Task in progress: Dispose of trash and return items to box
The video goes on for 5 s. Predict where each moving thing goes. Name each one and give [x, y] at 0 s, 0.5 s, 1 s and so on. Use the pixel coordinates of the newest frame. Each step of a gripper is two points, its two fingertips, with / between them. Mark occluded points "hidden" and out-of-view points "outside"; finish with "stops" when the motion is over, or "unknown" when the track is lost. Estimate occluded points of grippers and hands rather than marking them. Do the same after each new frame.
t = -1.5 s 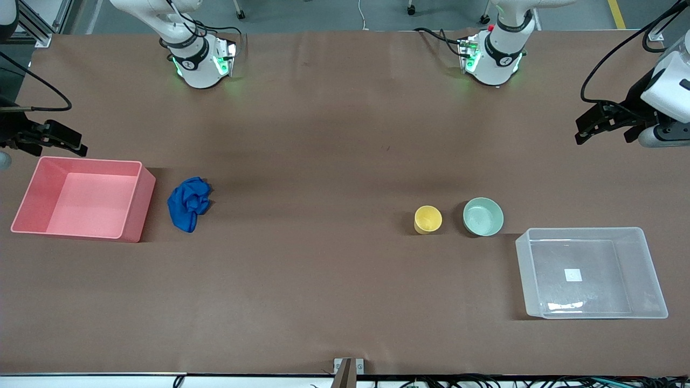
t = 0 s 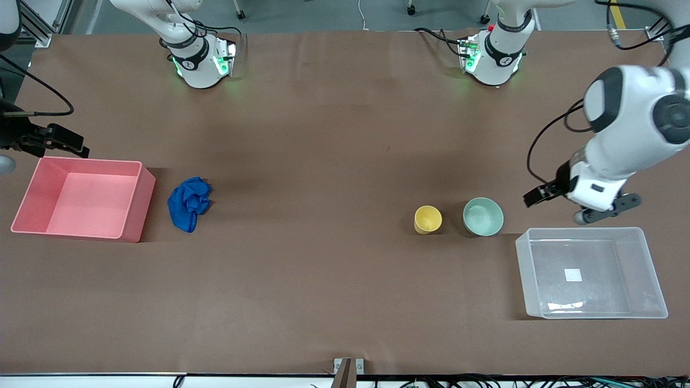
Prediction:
crumpled blue cloth: [189, 203] [189, 203] [189, 203] [189, 203] [185, 202] [181, 200] [156, 195] [111, 188] [111, 198] [114, 206] [114, 206]
green bowl: [483, 217] [483, 217] [483, 218] [483, 225] [515, 239] [558, 256] [572, 265] [557, 266] stops
robot's left gripper: [528, 204]/[559, 192] [504, 221]/[530, 211] [493, 224]/[511, 217] [496, 221]/[498, 220] [515, 233]/[516, 233] [590, 257]/[591, 256] [589, 270]/[590, 270] [574, 269]/[580, 270] [575, 268]/[605, 268] [502, 241]/[532, 233] [437, 224]/[463, 213]
robot's right gripper: [45, 153]/[86, 154] [73, 172]/[109, 173] [136, 199]/[166, 198] [168, 206]/[194, 205] [184, 202]/[197, 201] [185, 201]/[189, 201] [147, 195]/[151, 195] [104, 187]/[108, 187] [92, 188]/[99, 189] [72, 195]/[100, 197] [57, 197]/[92, 197]

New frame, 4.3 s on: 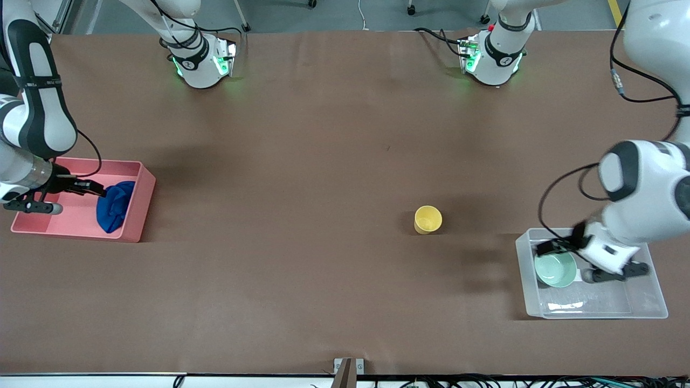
yellow cup: [427, 220] [427, 220] [427, 220] [435, 222] [487, 235] [540, 247] [574, 257] [565, 258] stops
robot's left gripper: [538, 254]/[570, 249] [458, 230]/[486, 219] [433, 221]/[452, 212] [435, 221]/[436, 221] [489, 246]/[490, 245] [591, 255]/[592, 255] [579, 259]/[580, 258] [566, 262]/[580, 260] [576, 262]/[611, 260] [601, 226]/[642, 222] [603, 179]/[650, 177]
robot's right gripper: [84, 192]/[103, 193] [66, 198]/[97, 199] [59, 182]/[95, 182] [51, 144]/[91, 143] [18, 133]/[64, 132] [43, 138]/[87, 137] [49, 149]/[93, 148] [52, 153]/[95, 152] stops

